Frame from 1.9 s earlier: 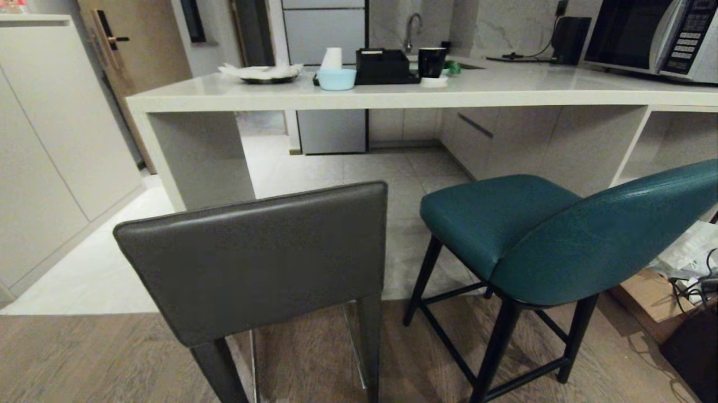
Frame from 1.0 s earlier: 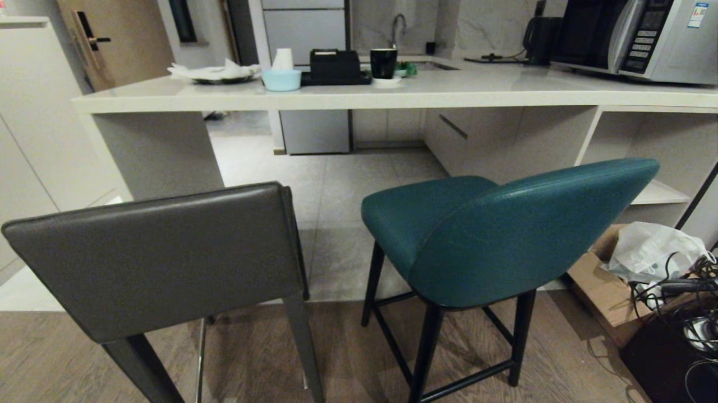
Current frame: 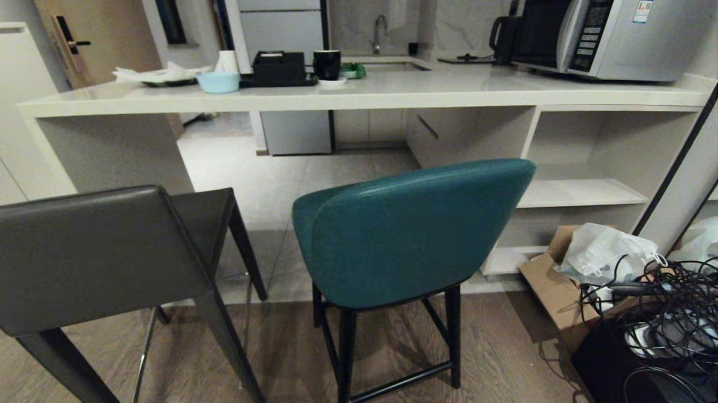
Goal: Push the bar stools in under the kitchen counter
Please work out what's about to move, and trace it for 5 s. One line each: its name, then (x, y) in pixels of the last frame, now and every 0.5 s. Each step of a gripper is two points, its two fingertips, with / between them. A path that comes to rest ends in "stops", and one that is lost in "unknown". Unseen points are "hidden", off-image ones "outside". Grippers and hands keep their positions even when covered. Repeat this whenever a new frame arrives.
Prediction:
teal bar stool: (402, 266) (395, 265) (402, 281) (406, 288) (409, 291) (412, 294) stops
robot's left gripper: outside outside outside outside outside outside/(2, 373) (118, 294)/(120, 295) (197, 277)/(199, 277) (259, 285)/(262, 285) (278, 312)/(280, 313) (278, 294)/(280, 294)
robot's right gripper: outside outside outside outside outside outside (642, 253)/(643, 253) (573, 212)/(574, 212) (546, 207)/(547, 207) (523, 206)/(524, 206) (514, 212)/(515, 212)

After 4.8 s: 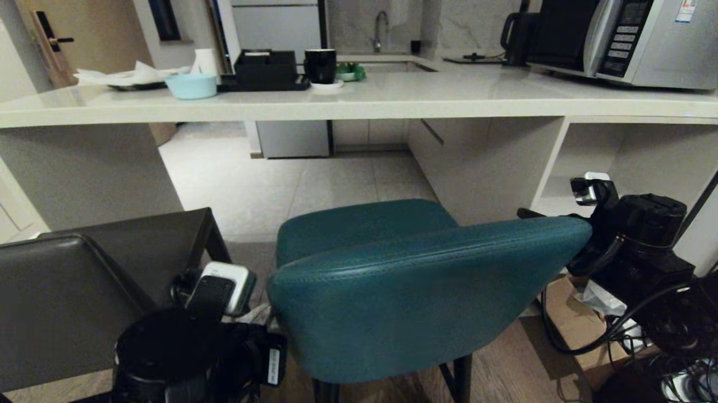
teal bar stool: (413, 296) (416, 298) (419, 300) (423, 301) (426, 302) (424, 302) (424, 302) (424, 301) (420, 296) (409, 290) (401, 284)
robot's left gripper: (280, 303)/(282, 303) (272, 289)/(274, 289) (278, 287)/(280, 287) (294, 301)/(296, 302) (274, 289)/(277, 289) (255, 278)/(257, 279) (267, 275)/(269, 275) (280, 277)/(282, 278) (297, 281)/(299, 281) (304, 287)/(306, 287) (311, 288)/(313, 288)
robot's right gripper: (513, 206)/(514, 206) (516, 221)/(516, 221) (512, 218)/(513, 218) (498, 198)/(499, 197) (523, 204)/(524, 204) (585, 217)/(586, 217) (590, 263)/(591, 263) (562, 268)/(563, 268) (530, 246)/(531, 246) (505, 229)/(505, 229) (489, 216)/(490, 216)

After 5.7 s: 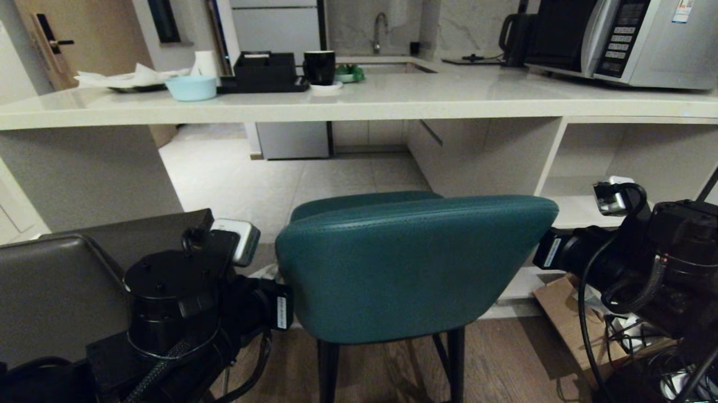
teal bar stool: (404, 281) (392, 277) (390, 276) (396, 275) (397, 276) (397, 277) (396, 278) (396, 278) (396, 278) (396, 279) (396, 287)
robot's left gripper: (306, 270)/(309, 270) (285, 249)/(287, 249) (296, 249)/(298, 249) (300, 251)/(303, 251) (299, 253)/(301, 254) (298, 254)/(300, 255) (298, 254)/(300, 254) (297, 254)/(299, 254) (299, 253)/(301, 253) (297, 258)/(299, 259) (262, 263)/(264, 263)
robot's right gripper: (494, 229)/(495, 229) (486, 238)/(487, 238) (487, 239)/(487, 239) (486, 227)/(487, 227) (491, 231)/(492, 231) (489, 232)/(490, 232) (487, 233)/(488, 232) (487, 234)/(488, 234) (489, 235)/(489, 235) (490, 238)/(491, 238) (520, 238)/(521, 238)

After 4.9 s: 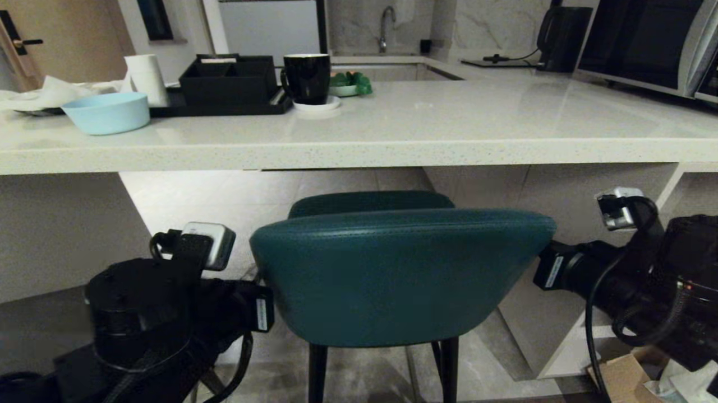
teal bar stool: (396, 284) (395, 295) (395, 296) (395, 296) (395, 296) (392, 289) (386, 270) (379, 245) (380, 236) stops
robot's left gripper: (281, 266)/(284, 266) (174, 238)/(177, 238) (81, 234)/(84, 233) outside outside outside outside outside outside outside outside
robot's right gripper: (504, 235)/(505, 235) (588, 240)/(589, 240) (644, 259)/(645, 259) (711, 265)/(713, 265) outside outside outside outside outside outside outside

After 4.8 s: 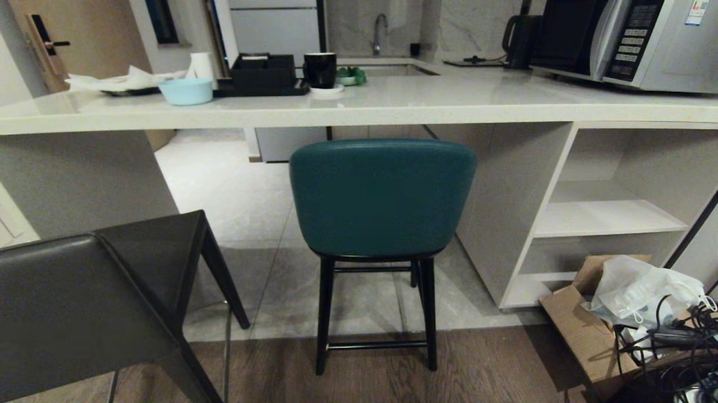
teal bar stool: (380, 234) (380, 234) (380, 234) (380, 234) (380, 234) (380, 234) (390, 234) (421, 233) (447, 232) (444, 226) (435, 212)

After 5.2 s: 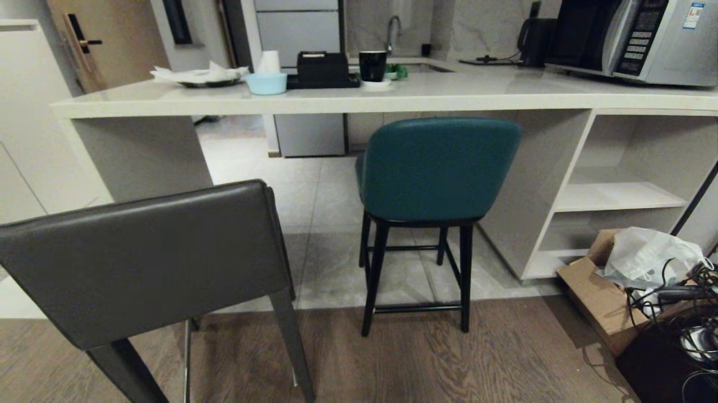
teal bar stool: (431, 205) (435, 205) (458, 205) (482, 204) (507, 203) (526, 203) stops
robot's left gripper: outside outside outside outside outside outside outside (27, 336)/(29, 336) (132, 272)/(134, 272) (168, 298)/(171, 297) (195, 285)/(198, 284)
robot's right gripper: outside outside outside outside outside outside outside outside (618, 234)/(619, 234) (514, 186)/(515, 186) (477, 166)/(478, 166)

